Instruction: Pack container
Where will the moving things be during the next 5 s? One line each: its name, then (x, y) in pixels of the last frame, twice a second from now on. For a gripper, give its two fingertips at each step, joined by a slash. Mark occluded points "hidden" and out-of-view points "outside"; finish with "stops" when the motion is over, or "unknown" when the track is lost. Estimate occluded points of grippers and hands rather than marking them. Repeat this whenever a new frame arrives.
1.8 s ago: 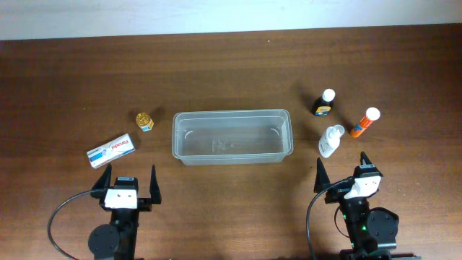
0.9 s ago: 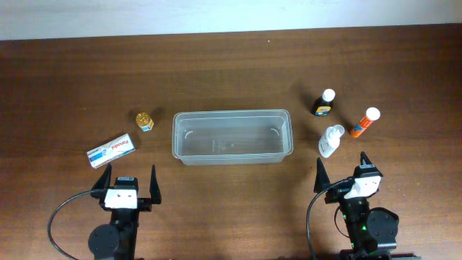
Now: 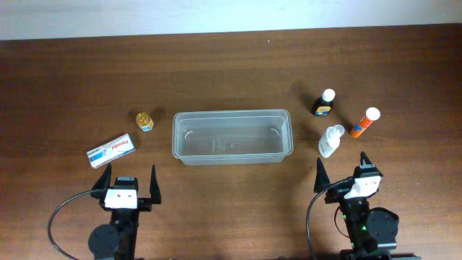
robot's right gripper: (320, 160)/(357, 155) (320, 160)/(357, 155) (320, 160)/(357, 155) (320, 160)/(357, 155) (321, 158)/(357, 154) (330, 162)/(369, 157) (331, 159)/(371, 155) (330, 175)/(370, 170) (326, 185)/(365, 178) (326, 180)/(364, 178) (340, 149)/(382, 155)

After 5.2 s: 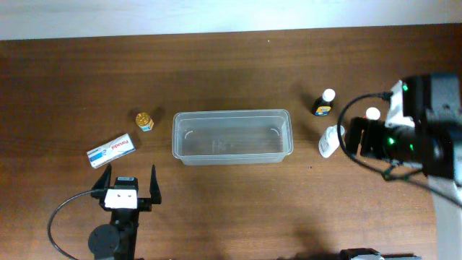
white plastic bottle: (331, 141) (331, 141) (331, 141) (331, 141) (331, 141) (330, 136) (330, 132) (323, 118) (291, 110) (275, 122) (275, 125)
robot's right gripper: (347, 139)/(391, 148) (338, 126)/(379, 134) (325, 118)/(363, 124) (313, 133)/(346, 138) (316, 139)/(339, 142) (326, 139)/(333, 139) (328, 143)/(336, 144) (326, 111)/(334, 111) (283, 111)/(291, 110) (269, 120)/(277, 119) (270, 122)/(278, 122)

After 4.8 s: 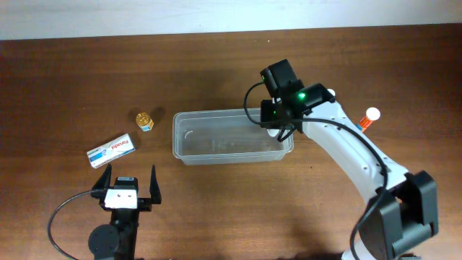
robot's right gripper: (270, 119)/(278, 119) (270, 123)/(278, 124) (270, 123)/(277, 124) (269, 122)/(277, 122) (267, 123)/(277, 123) (262, 121)/(282, 122) (263, 95)/(291, 95) (320, 75)/(347, 83) (326, 74)/(352, 82) (316, 90)/(340, 97) (315, 94)/(334, 103)

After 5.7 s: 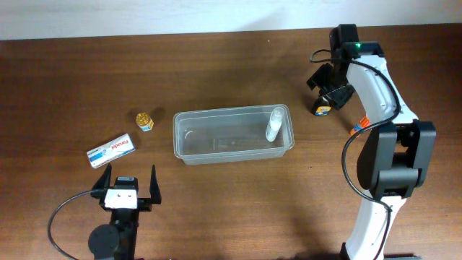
dark bottle with white cap: (324, 103) (324, 103) (326, 102) (328, 100) (329, 100) (330, 100) (331, 101) (323, 92) (316, 82) (297, 85) (261, 106)
robot's right gripper: (313, 89)/(330, 104) (316, 100)/(328, 110) (320, 100)/(328, 104) (321, 97)/(335, 102) (319, 92)/(333, 99) (328, 97)/(336, 102) (328, 98)/(334, 101) (329, 94)/(336, 96) (321, 81)/(328, 83) (289, 71)/(297, 72) (244, 98)/(252, 97)

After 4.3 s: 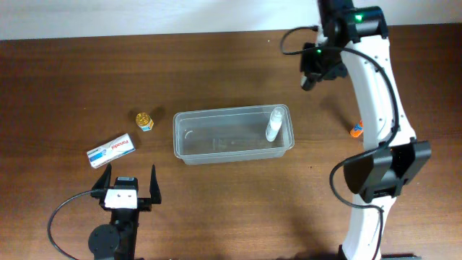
dark bottle with white cap: (312, 77) (276, 98) (247, 117) (250, 124) (253, 125) stops
robot's right gripper: (307, 75)/(314, 76) (260, 87)/(269, 86) (244, 121)/(252, 119) (245, 126)/(252, 125) (252, 125)/(259, 124) (250, 126)/(259, 125) (249, 126)/(259, 126) (249, 107)/(263, 106) (296, 93)/(312, 94) (351, 88)/(367, 92) (371, 99)/(387, 105)

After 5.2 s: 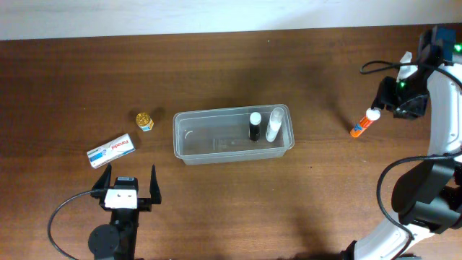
orange tube with white cap: (365, 123) (365, 123) (365, 123) (365, 123) (366, 124) (356, 124) (330, 117) (305, 110) (284, 124) (279, 130) (279, 134)
robot's right gripper: (371, 107)/(388, 113) (364, 101)/(386, 107) (354, 109)/(372, 114) (355, 116)/(369, 120) (357, 121)/(365, 124) (355, 119)/(364, 121) (332, 96)/(342, 97) (292, 113)/(301, 112) (272, 123)/(282, 122) (273, 133)/(282, 132) (271, 136)/(280, 135)

